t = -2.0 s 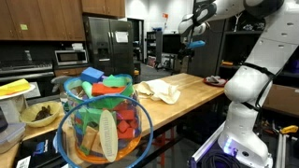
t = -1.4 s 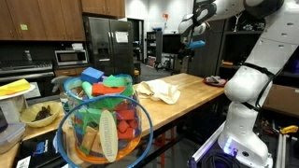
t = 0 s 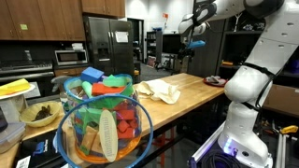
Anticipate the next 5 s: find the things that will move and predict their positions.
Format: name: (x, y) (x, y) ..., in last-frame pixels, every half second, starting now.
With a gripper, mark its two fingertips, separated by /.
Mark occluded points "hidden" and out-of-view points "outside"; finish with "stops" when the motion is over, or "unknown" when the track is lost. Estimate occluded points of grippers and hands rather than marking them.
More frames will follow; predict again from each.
gripper: (190, 63)/(181, 65) (192, 64)/(183, 65) (200, 63)/(191, 64) (207, 60)/(198, 62) (215, 63)/(206, 65) (218, 67)/(209, 70) (219, 70)/(210, 73) (217, 71)/(208, 74) (217, 73)/(208, 76) stops

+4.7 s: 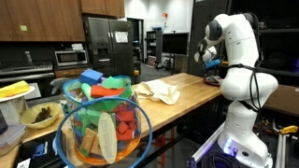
grey plush cloth toy: (215, 80) (215, 80) (215, 80) (215, 80) (213, 74) (211, 68) (208, 63) (205, 61) (201, 59) stops
gripper: (217, 74)/(208, 77) (217, 75)/(208, 78) (216, 79)/(211, 80) (215, 80)/(215, 80) (217, 68)/(216, 68) (214, 54)/(214, 54) (208, 49)/(208, 49) (203, 46)/(203, 46) (201, 44)/(201, 44) stops

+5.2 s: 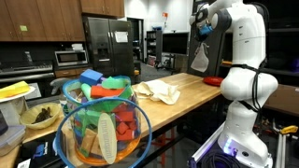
grey plush cloth toy: (200, 59) (200, 59) (200, 59) (200, 59) (200, 59) (200, 59) (193, 57) (185, 54) (178, 52) (163, 51) (165, 50)
gripper: (201, 45)/(201, 45) (201, 45)/(201, 45) (201, 45)/(201, 45) (201, 45)/(201, 45) (201, 45)/(201, 45) (201, 45)/(201, 45) (201, 45)/(201, 45) (196, 44)/(196, 44) (179, 38)/(178, 38) (161, 37)/(161, 37) (164, 38)/(164, 38)

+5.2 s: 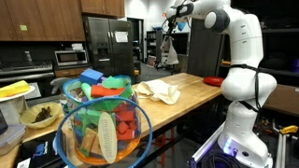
grey plush cloth toy: (170, 50) (177, 56) (193, 63) (199, 65) (182, 59) (171, 57) (169, 57) (166, 61) (164, 65) (162, 66) (161, 62)
gripper: (167, 38)/(167, 38) (175, 42)/(175, 42) (195, 51)/(194, 51) (202, 53)/(202, 53) (180, 45)/(180, 45) (170, 44)/(171, 44) (169, 43)/(169, 44) (162, 44)/(163, 45) (163, 54)/(163, 54) (163, 57)/(164, 57) (162, 51)/(162, 51)

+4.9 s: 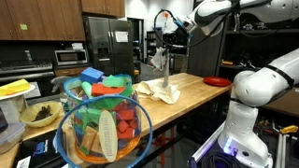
grey plush cloth toy: (162, 63) (157, 56) (153, 52) (164, 54) (169, 56) (167, 58) (163, 59) (162, 60) (162, 59) (164, 57) (166, 56)
gripper: (162, 52)/(163, 52) (157, 44)/(157, 45) (152, 38)/(153, 39) (163, 41)/(163, 41) (170, 43)/(170, 44) (169, 44)/(169, 45) (163, 46)/(163, 47) (161, 47)/(162, 48) (160, 47)/(160, 48) (164, 44)/(164, 45) (166, 42)/(166, 42)

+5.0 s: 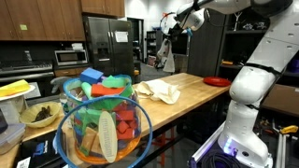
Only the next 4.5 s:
grey plush cloth toy: (166, 56) (162, 51) (155, 50) (149, 51) (145, 53) (145, 52) (150, 50) (156, 49) (163, 50) (170, 50)
gripper: (166, 42)/(166, 42) (162, 39)/(162, 39) (155, 38)/(155, 38) (148, 38)/(148, 39) (143, 39)/(143, 40) (143, 38)/(143, 39) (149, 36)/(149, 37) (156, 35)/(156, 36) (166, 34)/(166, 35) (172, 37)/(172, 38)

